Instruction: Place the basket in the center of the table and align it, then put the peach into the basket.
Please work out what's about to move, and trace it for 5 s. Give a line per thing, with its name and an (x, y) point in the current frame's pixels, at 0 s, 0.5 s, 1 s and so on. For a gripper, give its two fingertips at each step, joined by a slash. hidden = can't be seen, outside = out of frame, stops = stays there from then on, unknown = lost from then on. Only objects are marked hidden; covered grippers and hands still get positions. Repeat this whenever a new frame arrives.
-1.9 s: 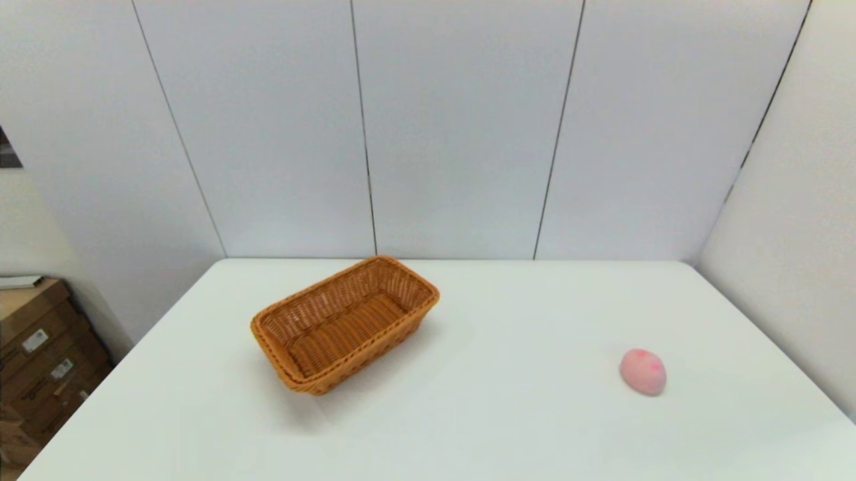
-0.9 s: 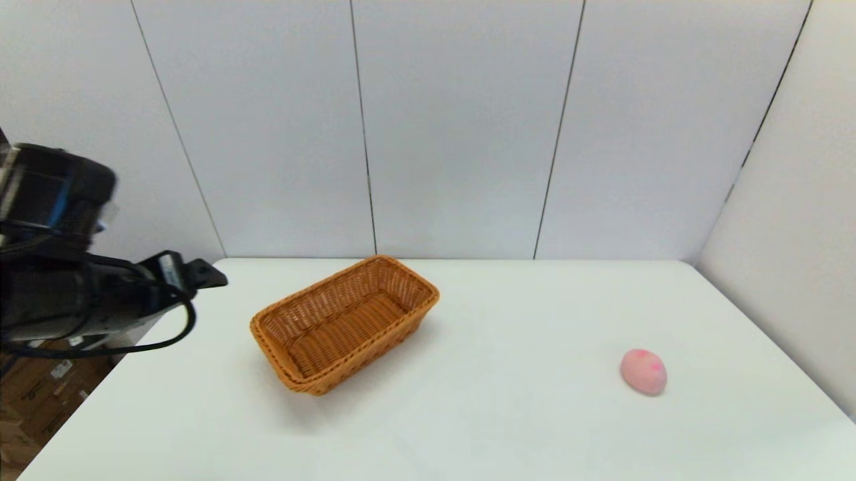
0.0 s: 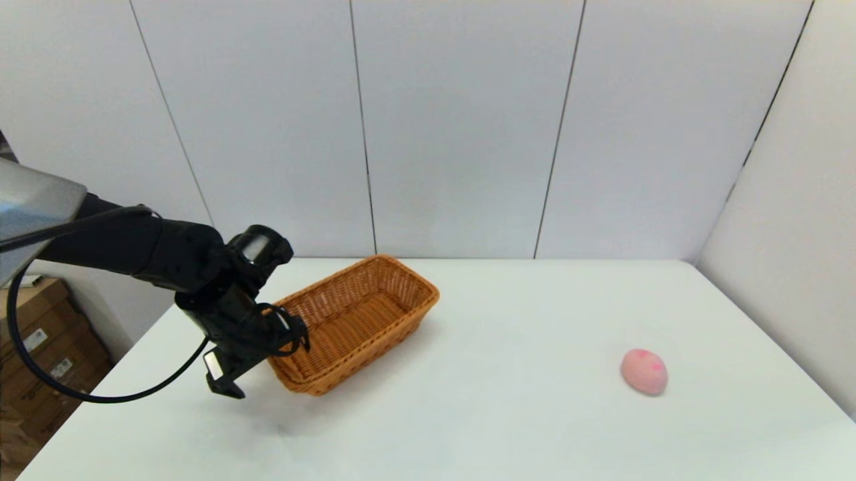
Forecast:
brown wicker basket: (345, 325) (345, 325) (349, 326) (365, 315) (411, 309) (453, 362) (483, 406) stops
robot's left gripper: (244, 391)/(304, 348) (260, 388)/(297, 361) (282, 378)/(290, 372) (300, 358)/(307, 352) (327, 344)/(334, 338) (378, 402)/(387, 400) (372, 419)/(399, 411) (312, 347)/(358, 329) (152, 310)/(224, 285) (21, 377)/(121, 342) outside/(45, 458)

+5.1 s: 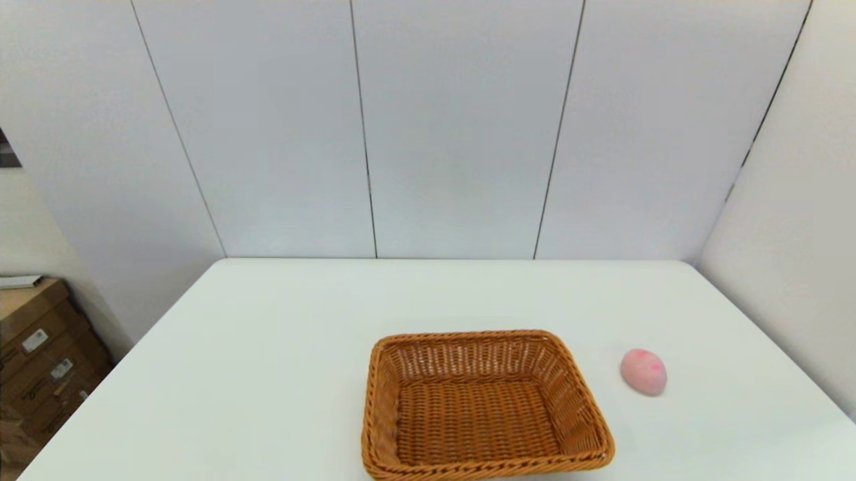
pink peach: (643, 371) (643, 371) (643, 371) (643, 371) (643, 371) (643, 371) (643, 371) (643, 371) (643, 369) (649, 350) (631, 335)
robot's right gripper: outside outside outside outside outside (702, 388)/(780, 389) (629, 362)/(693, 367) (614, 358)/(674, 364) (624, 366)/(649, 369) (642, 350)/(644, 350) (632, 325)/(635, 324)

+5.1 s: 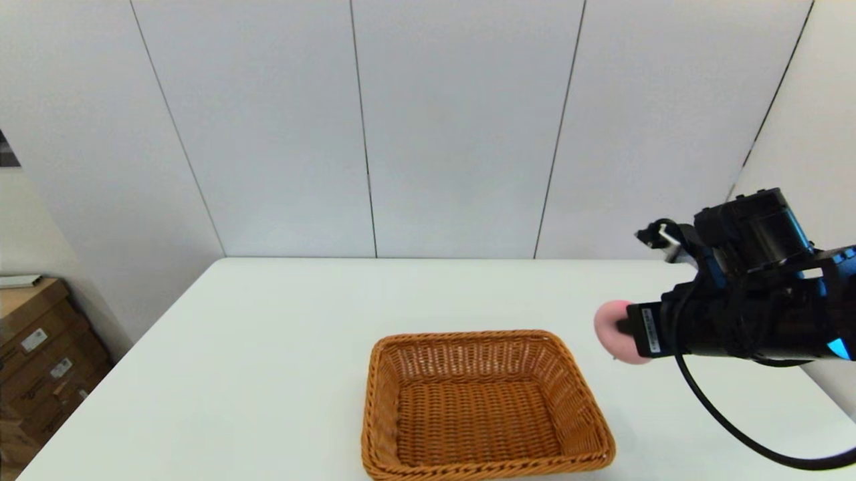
pink peach: (625, 331) (568, 351) (512, 370) (503, 393) (495, 415) stops
robot's right gripper: (616, 328)/(619, 328) (549, 344)/(551, 343) (505, 370)/(507, 369) (488, 385)/(517, 370) (517, 341)/(564, 331) (651, 289)/(710, 299) (695, 282)/(761, 294) (747, 326)/(823, 333) outside outside outside

